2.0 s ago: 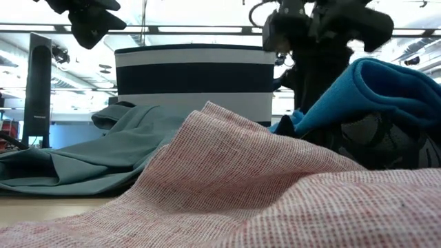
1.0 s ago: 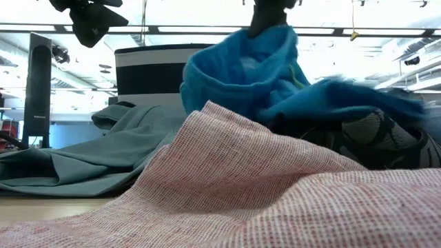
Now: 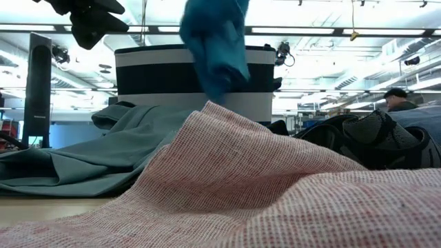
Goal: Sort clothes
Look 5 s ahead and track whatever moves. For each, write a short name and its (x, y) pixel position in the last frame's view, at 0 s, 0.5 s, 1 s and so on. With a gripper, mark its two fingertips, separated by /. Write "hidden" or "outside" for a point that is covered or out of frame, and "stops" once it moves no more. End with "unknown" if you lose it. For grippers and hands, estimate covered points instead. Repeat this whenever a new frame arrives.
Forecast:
blue fleece garment: (216, 29) (223, 32) (227, 33) hidden hidden hidden hidden hidden hidden hidden hidden
robot's left gripper: (127, 29)/(123, 12) (127, 29)/(123, 13) (127, 29)/(122, 13) (127, 29)/(122, 13) (127, 29)/(123, 13) (128, 29)/(124, 13) (128, 29)/(124, 13) (117, 32)/(113, 16) (103, 31)/(99, 17) (80, 62)/(78, 52) (77, 78)/(76, 70)
robot's right gripper: outside outside (204, 18)/(204, 18) (203, 94)/(203, 94) (209, 91)/(210, 92) (217, 45)/(222, 52) (237, 37)/(246, 46) outside outside (349, 17)/(358, 27) (371, 55)/(374, 68)

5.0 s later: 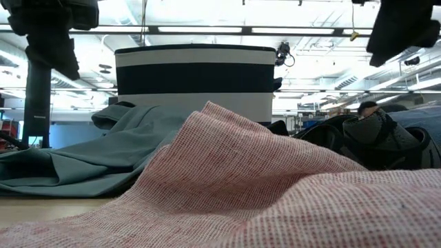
black and purple socks: hidden hidden hidden hidden hidden hidden (65, 99) (97, 33) (146, 13) hidden hidden
robot's left gripper: (77, 78)/(76, 70) (76, 97)/(75, 90) (78, 100)/(78, 96) (79, 110)/(78, 107) (71, 150)/(69, 149) (66, 170)/(65, 170) (82, 110)/(82, 109) (103, 29)/(103, 29) (152, 4)/(152, 4) (170, 26)/(170, 26) (182, 53)/(184, 51)
robot's right gripper: (371, 55)/(374, 68) (373, 58)/(376, 71) (374, 60)/(377, 72) (368, 53)/(372, 68) (362, 44)/(366, 60) (361, 40)/(366, 58) (360, 43)/(363, 59) (381, 84)/(380, 96) (378, 63)/(375, 75) (361, 60)/(359, 72) (340, 61)/(342, 72)

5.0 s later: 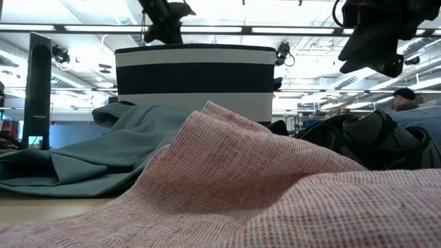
gray and blue socks: hidden hidden hidden hidden hidden hidden hidden hidden (30, 55) (121, 17) (161, 26)
robot's left gripper: (182, 53)/(184, 51) (178, 49)/(183, 45) (146, 20)/(149, 13) (96, 47)/(101, 38) (21, 107)/(32, 100) outside outside outside (44, 29)/(44, 29) outside (159, 12)/(159, 12)
robot's right gripper: (340, 61)/(342, 72) (334, 65)/(336, 75) (334, 65)/(336, 74) (332, 57)/(333, 68) (333, 55)/(334, 66) (332, 51)/(333, 62) (331, 50)/(332, 61) (330, 48)/(331, 60) stops

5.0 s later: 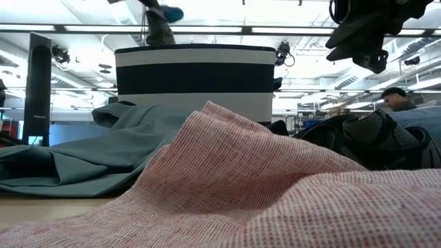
dusty red garment: hidden hidden hidden hidden hidden hidden hidden hidden (360, 116) (341, 91) (307, 50)
robot's left gripper: (159, 12)/(159, 12) (180, 45)/(180, 44) (178, 52)/(182, 50) (181, 46)/(183, 42) (183, 20)/(185, 13) (154, 29)/(156, 19) (121, 53)/(124, 43) (120, 62)/(123, 53) stops
robot's right gripper: (327, 49)/(328, 60) (313, 50)/(315, 61) (308, 54)/(311, 64) (304, 59)/(307, 67) (319, 53)/(321, 60) (332, 80)/(343, 86) (332, 119)/(341, 120) (348, 142)/(355, 142) (359, 120)/(359, 120) (343, 44)/(343, 44) outside

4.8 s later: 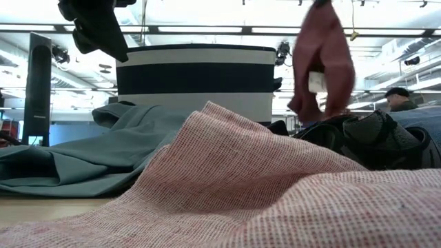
dusty red garment: (322, 65) (285, 26) (247, 17) (212, 34) hidden hidden hidden hidden hidden hidden hidden
robot's left gripper: (126, 60)/(126, 53) (118, 63)/(117, 56) (121, 59)/(118, 54) (116, 56)/(112, 51) (118, 57)/(113, 52) (126, 52)/(121, 46) (125, 51)/(120, 45) (131, 47)/(127, 38) (135, 43)/(133, 34) (142, 41)/(140, 32) (146, 42)/(143, 27)
robot's right gripper: (317, 8)/(317, 8) outside outside outside (217, 57)/(217, 57) (216, 70)/(220, 71) (216, 46)/(228, 55) (256, 15)/(265, 23) outside/(294, 2) outside (304, 9)/(314, 24)

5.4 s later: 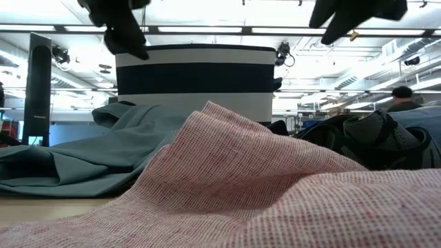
gray-green shorts: (117, 152) (117, 152) (115, 154) (132, 145) (192, 103) (226, 69) (241, 35) (238, 9) (213, 15) hidden hidden
robot's left gripper: (147, 58)/(144, 43) (155, 97)/(154, 93) (152, 142)/(153, 144) (173, 108)/(173, 107) (196, 42)/(197, 41) (205, 0)/outside outside outside outside (180, 16)/(181, 16) (177, 69)/(178, 69)
robot's right gripper: (315, 30)/(326, 44) (321, 45)/(331, 61) (340, 41)/(347, 58) (405, 35)/(405, 51) outside outside outside outside (404, 88)/(404, 96) (374, 94)/(377, 100) (366, 91)/(369, 98)

